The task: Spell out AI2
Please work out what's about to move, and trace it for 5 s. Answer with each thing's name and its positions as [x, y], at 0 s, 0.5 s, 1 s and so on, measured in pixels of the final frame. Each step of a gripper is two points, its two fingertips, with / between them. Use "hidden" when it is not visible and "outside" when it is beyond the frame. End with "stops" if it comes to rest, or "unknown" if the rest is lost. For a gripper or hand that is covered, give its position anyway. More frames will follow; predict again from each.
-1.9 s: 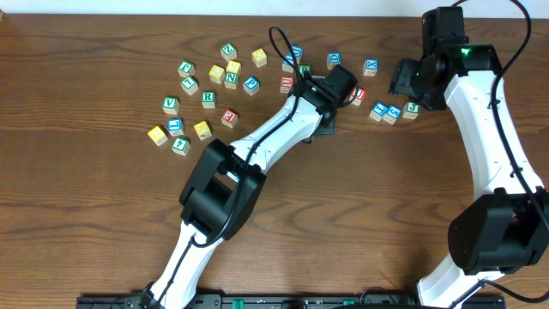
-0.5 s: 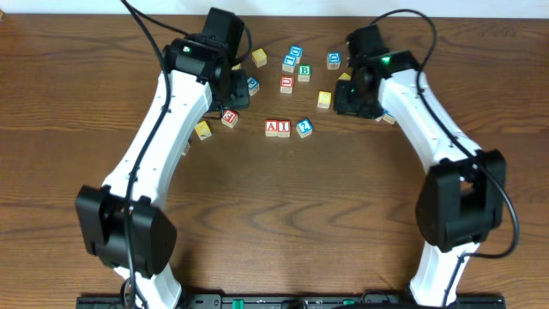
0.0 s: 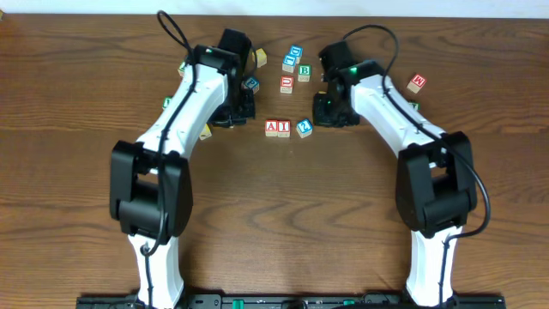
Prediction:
red letter A block: [271, 128] [271, 128] [271, 128] [271, 128] [271, 128] [271, 128] [273, 128] [277, 129] [282, 130] stops
red letter I block: [284, 128] [284, 128] [284, 128] [284, 128] [284, 128] [284, 128] [285, 129] [289, 130] [293, 131] stops
robot's left gripper: [235, 122]/[238, 122] [240, 123]/[242, 123] [241, 125]/[243, 125] [242, 123]/[243, 123] [245, 123]/[246, 123] [258, 131]/[259, 131] [264, 129]/[265, 129] [268, 131]/[270, 131] stops
robot's right gripper: [326, 122]/[326, 122] [318, 125]/[318, 125] [316, 128]/[316, 128] [308, 130]/[308, 130] [305, 130]/[306, 130] [305, 129]/[306, 129] [306, 130]/[306, 130] [309, 134]/[309, 134] [314, 135]/[314, 135] stops

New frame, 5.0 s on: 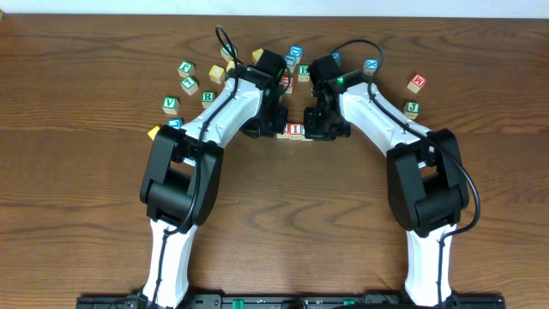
robot's left gripper: [271, 132]/[272, 133] [269, 124]/[270, 124] [272, 115]/[273, 115] [278, 113]/[279, 113] [281, 110]/[283, 110] [281, 108]/[283, 108] [283, 108]/[284, 108] [283, 113]/[285, 113] stops
robot's right gripper: [317, 137]/[317, 137] [326, 125]/[326, 125] [328, 130]/[328, 130] stops

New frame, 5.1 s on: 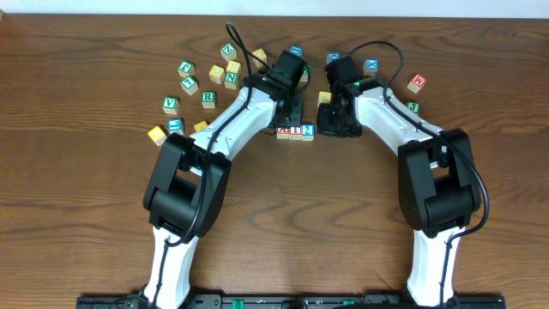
robot's left gripper: [284, 117]/[286, 117] [283, 115]/[285, 115] [283, 117]/[284, 117] [282, 118]/[283, 118] [282, 118]/[283, 119] [261, 95]/[263, 95] [224, 84]/[226, 84] [176, 89]/[177, 88] [166, 93]/[167, 92] stops
robot's right gripper: [330, 131]/[330, 131] [330, 131]/[331, 131] [330, 131]/[331, 131] [330, 131]/[331, 131] [330, 131]/[331, 131] [333, 129]/[333, 129] [329, 105]/[335, 106] [277, 109]/[282, 109] [263, 122]/[269, 121] [266, 125]/[272, 124] [271, 126]/[277, 126]

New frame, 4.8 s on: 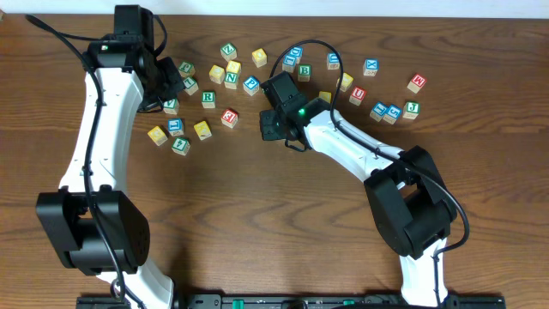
robot's right gripper: [270, 126]/[275, 126] [264, 121]/[271, 120] [263, 131]/[269, 130] [265, 130]/[271, 129] [267, 129]/[273, 129] [270, 125]/[276, 125] [273, 126]/[279, 126] [306, 115]/[314, 115] [323, 137]/[323, 137] [319, 140]/[319, 140] [317, 138]/[317, 138]

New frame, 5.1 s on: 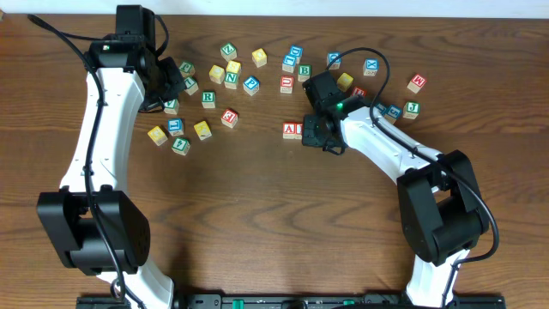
robot's left gripper: [167, 93]/[168, 92] [167, 93]/[168, 92] [167, 93]/[168, 93] [167, 94]/[168, 94] [167, 94]/[168, 94] [150, 80]/[152, 79] [93, 78]/[141, 59] stops
robot's right gripper: [317, 138]/[317, 138] [319, 142]/[319, 142] [326, 129]/[326, 129] [325, 132]/[325, 132] [322, 133]/[322, 133] [338, 111]/[342, 112] [397, 95]/[446, 107] [438, 131]/[493, 146] [447, 140]/[504, 159] [433, 127]/[484, 137] [409, 164]/[454, 169]

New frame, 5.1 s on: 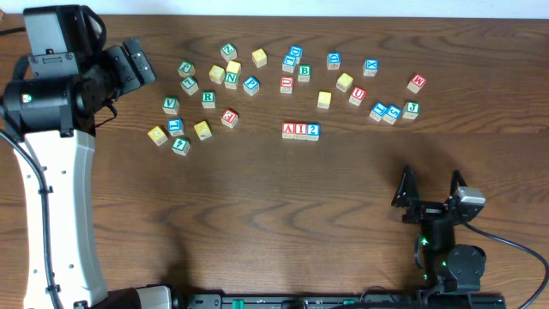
robot's left gripper: [93, 78]/[141, 59] [93, 78]/[141, 59] [93, 78]/[141, 59] [92, 82]/[141, 63] [81, 74]/[133, 60] [105, 137]/[154, 128] [125, 178]/[169, 170] stops
robot's right gripper: [406, 167]/[450, 171] [394, 174]/[437, 176] stops

